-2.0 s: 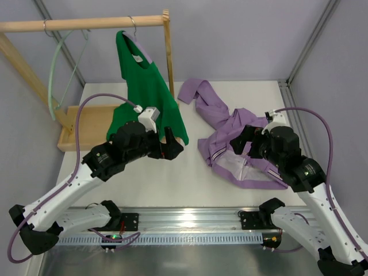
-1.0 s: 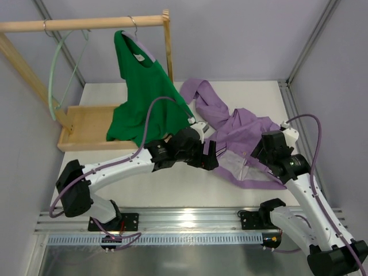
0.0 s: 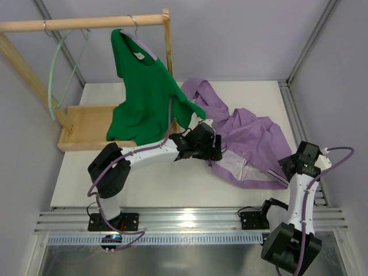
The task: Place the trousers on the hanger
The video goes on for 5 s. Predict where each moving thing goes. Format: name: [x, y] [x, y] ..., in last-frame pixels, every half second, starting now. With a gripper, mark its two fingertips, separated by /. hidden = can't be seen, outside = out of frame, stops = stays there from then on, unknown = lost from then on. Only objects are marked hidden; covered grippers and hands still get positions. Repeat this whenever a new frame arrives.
purple trousers: [239, 141] [239, 141] [239, 141] [236, 139] [231, 138] [229, 136] [230, 137] [228, 137] [224, 139] [225, 135] [226, 135]
green T-shirt on lilac hanger: [150, 95] [149, 95] [148, 94] [144, 93] [141, 93] [139, 93] [137, 93] [136, 93] stops
robot's left gripper: [207, 156]/[221, 157] [209, 157]/[221, 158] [218, 153]/[218, 153] [202, 147]/[203, 147] [194, 148]/[194, 148] [195, 148]/[196, 148] [204, 142]/[204, 142] [194, 148]/[194, 148] [187, 147]/[187, 147] [190, 147]/[190, 147] [192, 147]/[192, 147]
robot's right gripper: [284, 166]/[290, 179] [275, 172]/[279, 180] [292, 154]/[292, 154] [273, 164]/[279, 174] [262, 170]/[268, 180] [273, 165]/[273, 165] [288, 136]/[289, 137] [259, 162]/[268, 172] [255, 170]/[263, 180] [265, 168]/[265, 168] [269, 162]/[269, 162]

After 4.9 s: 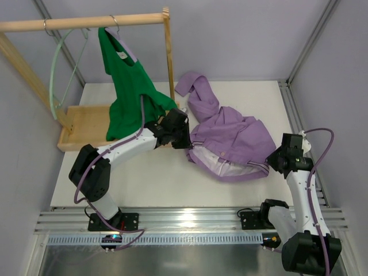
purple trousers: [227, 135] [225, 137] [225, 136] [229, 128] [254, 134] [256, 139] [250, 140] stops
green T-shirt on lilac hanger: [134, 91] [134, 91] [134, 91] [135, 91] [142, 86] [141, 88] [139, 96] stops
robot's left gripper: [192, 147]/[192, 147] [190, 151]/[190, 151] [191, 151]/[191, 151] [199, 146]/[199, 145] [245, 103]/[246, 103] [217, 126]/[227, 122] [194, 158]/[210, 156] [194, 172]/[210, 171] [193, 172]/[208, 171] [190, 171]/[206, 171] [188, 171]/[203, 170]
robot's right gripper: [269, 162]/[269, 162] [258, 169]/[266, 178] [259, 176]/[261, 178] [275, 153]/[275, 153] [332, 113]/[332, 113] [250, 152]/[250, 152] [221, 166]/[221, 166] [228, 136]/[235, 137] [229, 150]/[237, 149] [234, 151]/[236, 151] [235, 150]/[235, 150]

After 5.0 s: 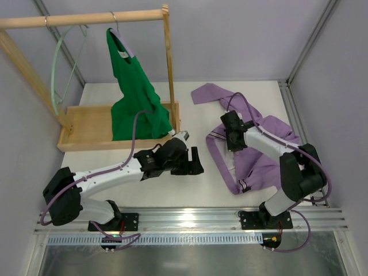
purple trousers: [250, 141] [249, 145] [248, 147] [248, 147] [248, 147] [248, 147] [248, 147] [248, 147] [240, 135] [237, 131] [237, 131]
robot's left gripper: [188, 171]/[203, 170] [184, 169]/[200, 168] [187, 178]/[203, 177] [183, 177]/[198, 177] [180, 177]/[194, 177] [182, 177]/[199, 177] [190, 177]/[206, 176] [190, 177]/[206, 177] [191, 175]/[207, 175] [192, 175]/[210, 173] [200, 174]/[217, 166]
robot's right gripper: [235, 150]/[235, 150] [219, 158]/[219, 158] [211, 141]/[223, 140] [204, 133]/[217, 127] [210, 139]/[215, 136] [217, 114]/[217, 114] [219, 122]/[229, 122] [221, 140]/[224, 140] [217, 115]/[217, 115] [218, 106]/[227, 111] [237, 112]/[247, 117]

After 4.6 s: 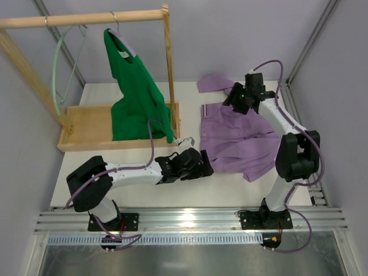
purple trousers: [237, 131] [237, 131] [237, 131] [229, 136] [218, 143] [217, 145] [217, 147] [212, 150] [207, 153] [201, 156] [187, 159]
robot's left gripper: [195, 174]/[213, 171] [202, 173]/[216, 163] [204, 170]/[210, 162] [198, 160]/[198, 159] [173, 174]/[173, 174] [174, 181]/[175, 181] [173, 182]/[173, 182] [170, 179]/[170, 179] [162, 180]/[162, 180] [154, 181]/[154, 181] [142, 178]/[143, 177]
robot's right gripper: [224, 104]/[233, 110] [237, 120]/[247, 125] [243, 131]/[254, 136] [265, 134]/[275, 142] [237, 120]/[248, 124] [197, 114]/[209, 114] [195, 123]/[201, 122] [188, 119]/[188, 119] [171, 145]/[171, 145] [157, 158]/[157, 158] [129, 144]/[129, 144]

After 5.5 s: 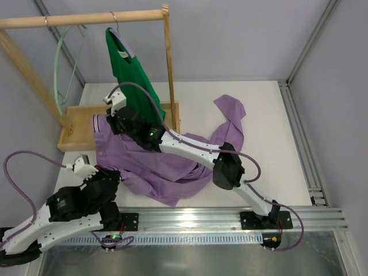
robot's left gripper: [118, 171]/[118, 171] [114, 167]/[114, 167] [114, 167]/[115, 167] [124, 159]/[125, 159] [120, 156]/[120, 156] [119, 158]/[119, 158] [125, 161]/[125, 161] stops
robot's right gripper: [108, 120]/[108, 120] [135, 142]/[145, 135] [207, 129]/[220, 128] [225, 114]/[238, 114] [230, 119]/[239, 118] [243, 110]/[243, 110] [229, 108]/[237, 108] [218, 106]/[225, 105] [215, 107]/[223, 105] [220, 110]/[225, 108] [228, 108]/[228, 108]

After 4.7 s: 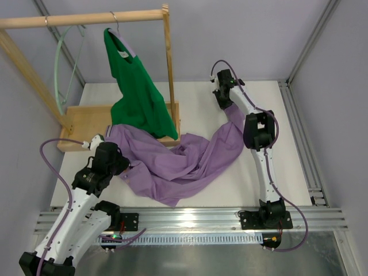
robot's left gripper: [127, 160]/[127, 160] [122, 157]/[123, 156] [116, 155]/[117, 154] [121, 158]/[121, 157] [121, 157]/[121, 157] [122, 157]/[122, 157] [122, 157]/[122, 156] [119, 158]/[119, 158] [114, 158]/[114, 157] [117, 161]/[117, 160] [120, 162]/[120, 162]
robot's right gripper: [223, 109]/[223, 109] [241, 100]/[241, 100] [263, 95]/[267, 95] [230, 116]/[237, 114] [228, 112]/[235, 110] [236, 112]/[237, 112] [239, 113]/[239, 113] [244, 107]/[244, 107] [286, 118]/[286, 118] [239, 121]/[250, 119] [235, 115]/[245, 112]

